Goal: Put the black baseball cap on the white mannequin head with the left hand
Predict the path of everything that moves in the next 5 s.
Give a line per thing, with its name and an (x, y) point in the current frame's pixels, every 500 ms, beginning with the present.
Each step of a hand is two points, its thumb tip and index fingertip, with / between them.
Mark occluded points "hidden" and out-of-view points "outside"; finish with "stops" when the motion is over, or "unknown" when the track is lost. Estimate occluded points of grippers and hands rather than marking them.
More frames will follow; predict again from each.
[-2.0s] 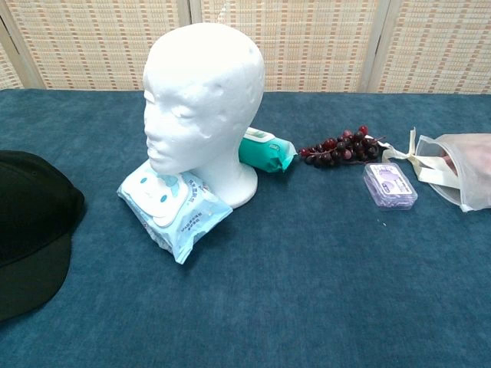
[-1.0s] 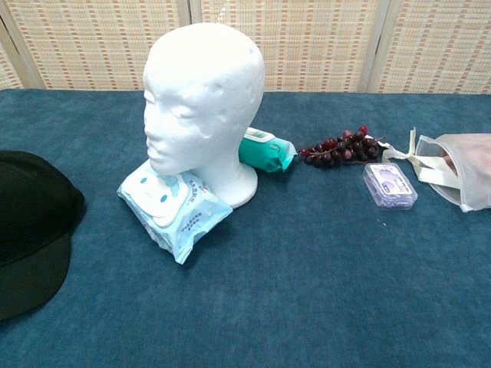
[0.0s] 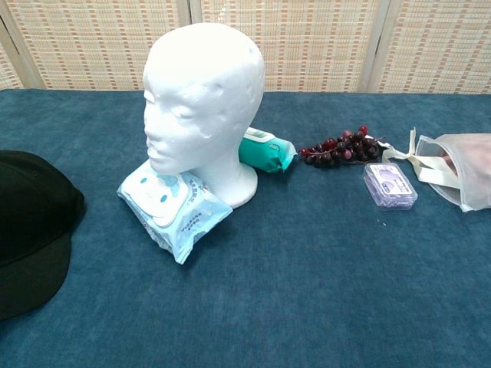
black baseball cap: (28, 228) (28, 225) (22, 195) (20, 180) (19, 177) (19, 176) (19, 176) (19, 176) (19, 176) (19, 174) (17, 167)

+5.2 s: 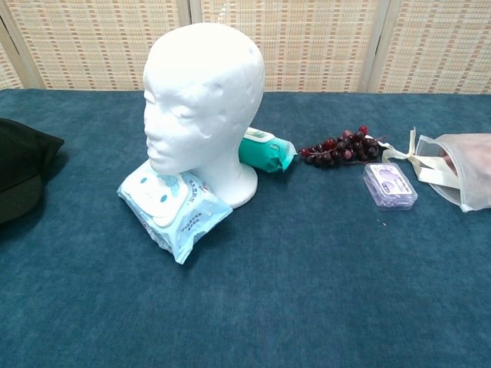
black baseball cap: (17, 164) (17, 153) (17, 146) (17, 146) (17, 144) (18, 133) (20, 110) (25, 74) (36, 34) (64, 11) (109, 4)

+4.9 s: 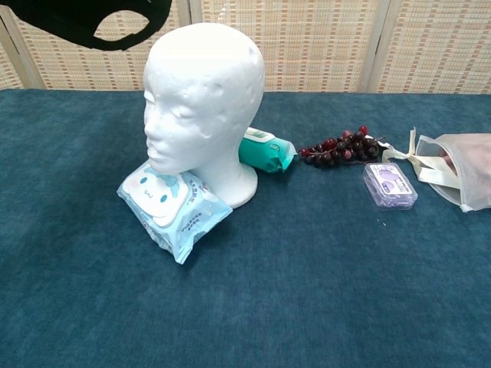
black baseball cap: (97, 4) (157, 4) (189, 11) (206, 22) (213, 38) (206, 55) (198, 66) (191, 68) stops
five-fingered robot hand: outside outside outside (165, 10)/(158, 6) (173, 59)/(167, 43) (152, 103)/(149, 86) (135, 111)/(136, 90) (122, 114)/(142, 71) (125, 120)/(145, 57) (125, 152)/(141, 53) (87, 161)/(102, 42)

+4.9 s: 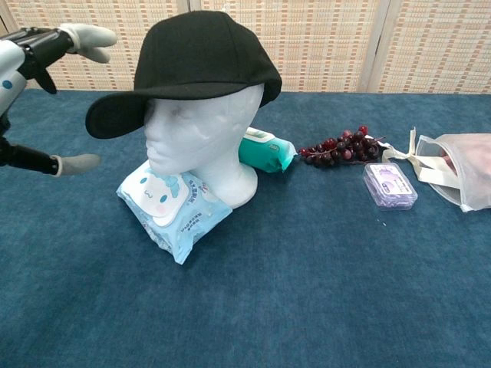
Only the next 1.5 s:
five-fingered robot hand: (100, 159)/(116, 38) (35, 168)/(46, 57) outside outside

